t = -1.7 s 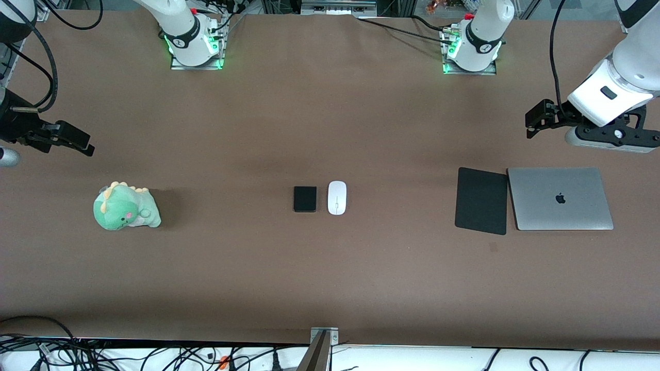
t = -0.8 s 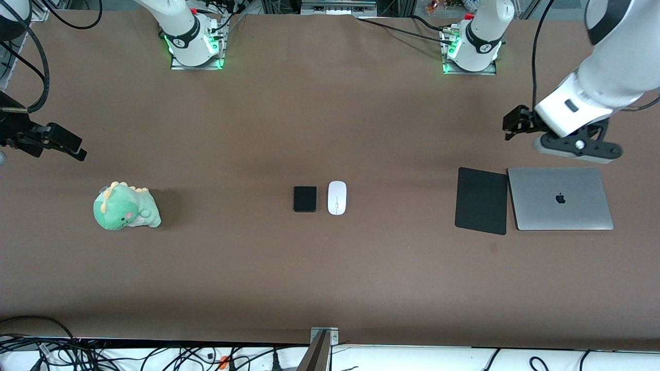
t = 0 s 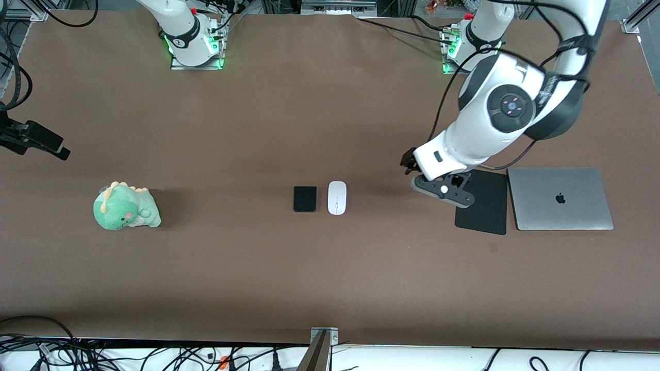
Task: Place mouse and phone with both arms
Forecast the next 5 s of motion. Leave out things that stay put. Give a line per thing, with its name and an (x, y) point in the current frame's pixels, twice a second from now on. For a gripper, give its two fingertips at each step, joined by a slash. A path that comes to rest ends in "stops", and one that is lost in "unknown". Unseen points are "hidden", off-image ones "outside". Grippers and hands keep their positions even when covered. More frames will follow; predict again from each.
white computer mouse: (337, 198) (337, 198) (337, 198) (337, 198) (337, 198) (337, 198) (338, 199) hidden hidden hidden (507, 202)
robot's left gripper: (408, 171)/(440, 184) (353, 184)/(383, 192) (331, 191)/(359, 196) (325, 193)/(352, 196) (325, 194)/(352, 197) (325, 196)/(352, 199) (330, 199)/(347, 201) (337, 204)/(355, 205) (386, 195)/(407, 195) (456, 202)/(478, 207) (496, 202)/(516, 208)
robot's right gripper: (27, 151)/(66, 156) (33, 152)/(72, 156) (40, 148)/(78, 152) (52, 146)/(91, 148) (49, 149)/(90, 148) (48, 150)/(89, 148) (48, 150)/(89, 148) (53, 150)/(94, 148) (62, 149)/(102, 146) (78, 147)/(118, 143) (106, 156)/(143, 151)

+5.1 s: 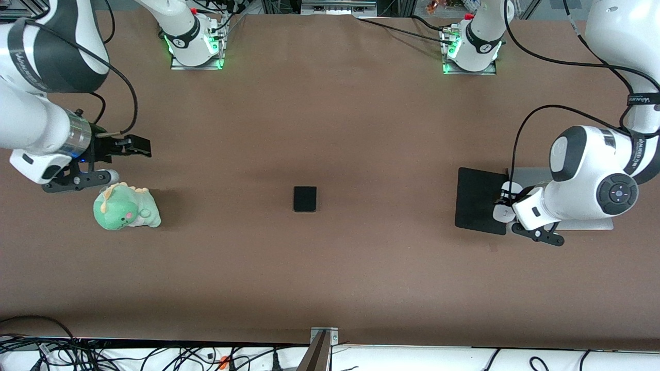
white computer mouse: (507, 202) (490, 205) stops
small black phone: (305, 199) (305, 199) (305, 199) (305, 199) (305, 199) (305, 199) (301, 200) (284, 207) (267, 213) (242, 219) (207, 216)
robot's left gripper: (495, 201)/(515, 207) (480, 206)/(497, 211) (476, 204)/(493, 209) (475, 203)/(492, 208) (473, 202)/(498, 209) (488, 196)/(516, 204) (515, 184)/(547, 193) (531, 173)/(570, 184) (551, 157)/(597, 165) (559, 138)/(605, 143) (558, 139)/(603, 142)
robot's right gripper: (111, 159)/(147, 153) (150, 181)/(185, 177) (220, 199)/(251, 201) (261, 205)/(289, 209) (283, 199)/(310, 204) (290, 195)/(316, 196) (292, 193)/(318, 194) (294, 194)/(316, 194) (275, 202)/(297, 201) (230, 215)/(254, 212) (187, 212)/(211, 211)

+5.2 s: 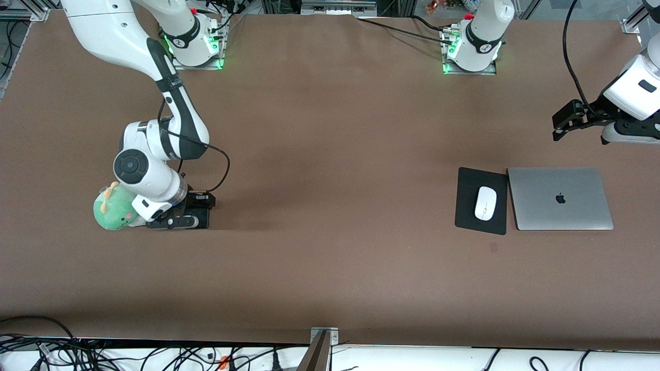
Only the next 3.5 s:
robot's left gripper: (556, 137)/(600, 140) (564, 131)/(608, 132) (562, 122)/(604, 123) (558, 121)/(600, 123) (551, 120)/(593, 123) stops
robot's right gripper: (185, 208)/(208, 207) (188, 199)/(210, 199) (188, 199)/(210, 197) (183, 201)/(210, 199) (153, 205)/(184, 205) (95, 182)/(131, 183) (56, 140)/(94, 140) (35, 130)/(75, 130)

